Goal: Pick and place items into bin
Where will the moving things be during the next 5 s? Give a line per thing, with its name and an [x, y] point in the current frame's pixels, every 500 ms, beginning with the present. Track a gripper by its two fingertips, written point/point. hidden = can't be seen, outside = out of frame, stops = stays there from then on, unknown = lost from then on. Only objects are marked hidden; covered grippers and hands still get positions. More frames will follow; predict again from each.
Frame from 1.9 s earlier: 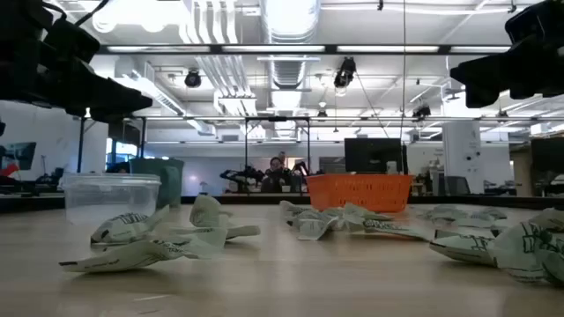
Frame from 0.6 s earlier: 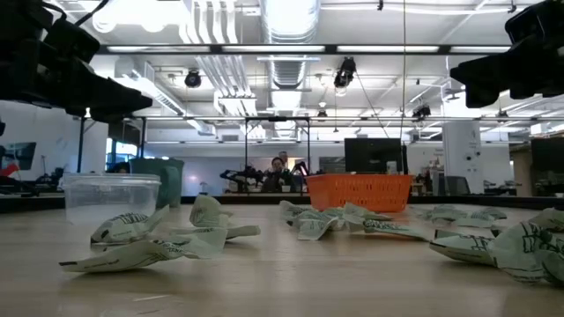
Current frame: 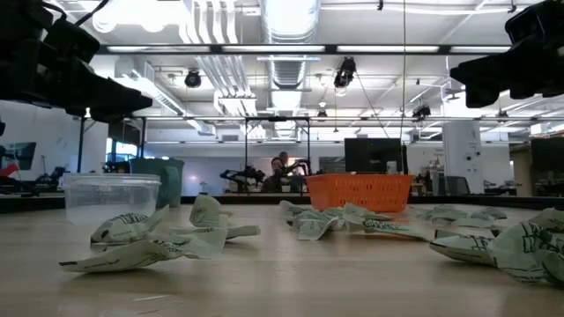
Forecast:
robot's left gripper: [146, 115]/[137, 111] [146, 115]/[137, 111] [146, 115]/[137, 111] [146, 115]/[137, 111] [150, 100]/[141, 94] [148, 106]/[138, 96] [145, 112]/[136, 104] [153, 94]/[144, 85] [159, 79]/[150, 69] [180, 25]/[170, 14] [213, 20]/[209, 16]
robot's right gripper: [457, 72]/[451, 75] [456, 71]/[451, 75] [456, 72]/[451, 75] [456, 72]/[451, 75] [456, 46]/[450, 50] [456, 43]/[450, 49] [451, 58]/[445, 63] [452, 83]/[445, 87] [449, 83]/[442, 88] [445, 61]/[439, 65] [441, 35]/[434, 38]

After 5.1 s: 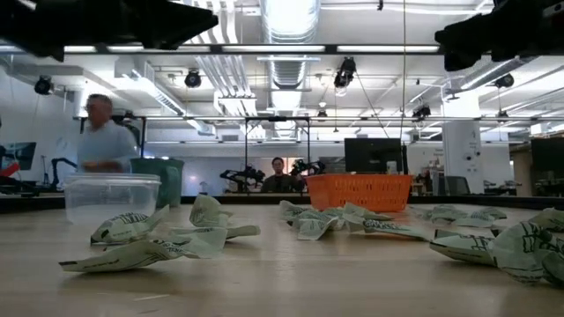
crumpled paper wad: [207, 214] [207, 214] [207, 214] [207, 214] [207, 214] [207, 214] [207, 214] [208, 215] [224, 203] [214, 144] [138, 151]
robot's left gripper: [219, 21]/[214, 18] [230, 24]/[222, 21] [217, 43]/[201, 42] [216, 109]/[206, 112] [214, 163]/[207, 170] [205, 180]/[200, 187] [207, 205]/[201, 214] [203, 210]/[202, 212] [222, 192]/[222, 192] [204, 136]/[204, 136] [132, 143]/[132, 143]
robot's right gripper: [442, 34]/[436, 37] [440, 17]/[433, 20] [440, 21]/[434, 24] [441, 25]/[435, 29] [435, 44]/[429, 47] [434, 49]/[428, 52] [434, 50]/[427, 53] [434, 50]/[427, 53] [434, 50]/[427, 53] [433, 52]/[427, 55] [433, 55]/[426, 58]

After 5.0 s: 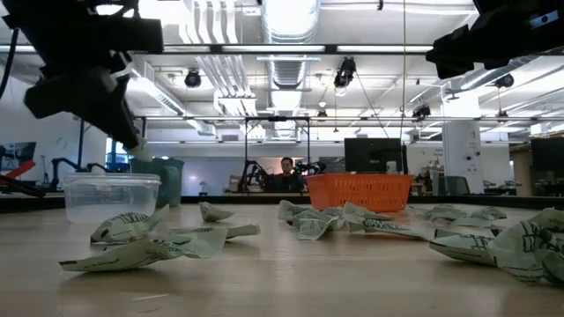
crumpled paper wad: [138, 151] [124, 170] [109, 189] [100, 200] stops
crumpled printed paper: [480, 218] [480, 218] [480, 218] [480, 218] [480, 218] [480, 218] [480, 218] [481, 218] [480, 215] [457, 182] [407, 135]
robot's left gripper: [132, 143]/[132, 143] [122, 153]/[122, 155] [122, 141]/[120, 151] [121, 128]/[118, 136] [170, 102]/[163, 108] [178, 96]/[170, 102] stops
robot's right gripper: [433, 55]/[426, 58] [433, 55]/[427, 58] [478, 66]/[466, 71] [491, 165]/[480, 167] [497, 186]/[487, 186] [489, 204]/[480, 204] [499, 223]/[485, 221] [492, 220]/[485, 218] [487, 218]/[487, 218] [471, 188]/[471, 188] [409, 118]/[409, 118]

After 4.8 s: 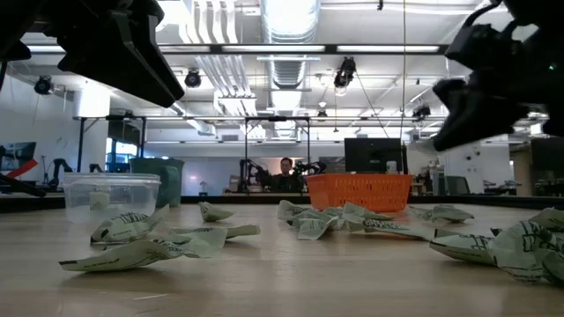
crumpled printed paper: [427, 147] [377, 117] [361, 151] hidden hidden hidden hidden hidden hidden hidden hidden
small crumpled paper scrap: [214, 213] [214, 213] [214, 213] [214, 213] [214, 213] [214, 213] [214, 213] [214, 213] [216, 212] [220, 209] [182, 182]
robot's left gripper: [179, 95]/[172, 102] [180, 95]/[173, 102] [181, 94]/[174, 100] [182, 93]/[175, 100] [186, 99]/[178, 106] [222, 162]/[215, 170] [220, 194]/[214, 204] [222, 202]/[216, 212] [221, 210]/[218, 216] [222, 206]/[222, 207] [220, 152]/[220, 152]
robot's right gripper: [429, 147]/[429, 147] [388, 121]/[388, 121] [372, 152]/[372, 152] [369, 152]/[369, 151] [367, 150]/[366, 145] [370, 106]/[367, 103] [377, 90]/[374, 88] stops

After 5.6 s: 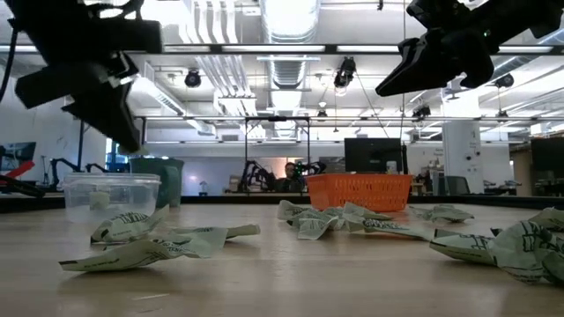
small crumpled paper scrap: [137, 151] [130, 170] [124, 189] [118, 209] stops
crumpled paper scrap: [363, 213] [363, 213] [363, 213] [363, 213] [363, 213] [363, 213] [363, 213] [363, 214] [363, 214] [363, 212] [360, 187]
robot's left gripper: [135, 148]/[135, 148] [124, 160]/[124, 160] [123, 159]/[120, 164] [124, 133]/[121, 137] [141, 95]/[136, 97] [148, 88]/[142, 90] stops
robot's right gripper: [379, 95]/[377, 94] [379, 95]/[377, 94] [389, 89]/[384, 89] [395, 141]/[387, 142] [361, 187]/[355, 185] [365, 204]/[355, 201] [362, 206]/[351, 203] [361, 207]/[353, 205] [360, 218]/[353, 215] [359, 217]/[358, 217] [355, 186]/[355, 186]

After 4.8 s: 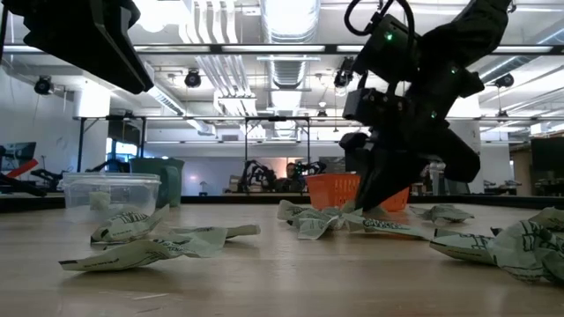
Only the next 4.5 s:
crumpled paper scrap: [363, 210] [357, 157] [353, 135] [354, 158] hidden hidden hidden hidden hidden hidden
robot's left gripper: [149, 87]/[143, 89] [150, 88]/[144, 90] [154, 87]/[148, 90] [157, 85]/[151, 88] [155, 98]/[145, 99] [171, 141]/[161, 143] [153, 203]/[142, 205] [173, 203]/[163, 206] [167, 208]/[146, 214] [160, 237]/[136, 246]
robot's right gripper: [357, 210]/[357, 210] [354, 150]/[354, 149] [349, 140]/[349, 140] [350, 159]/[350, 158] [353, 152]/[352, 147] [372, 111]/[368, 109] [378, 104]/[374, 102] stops

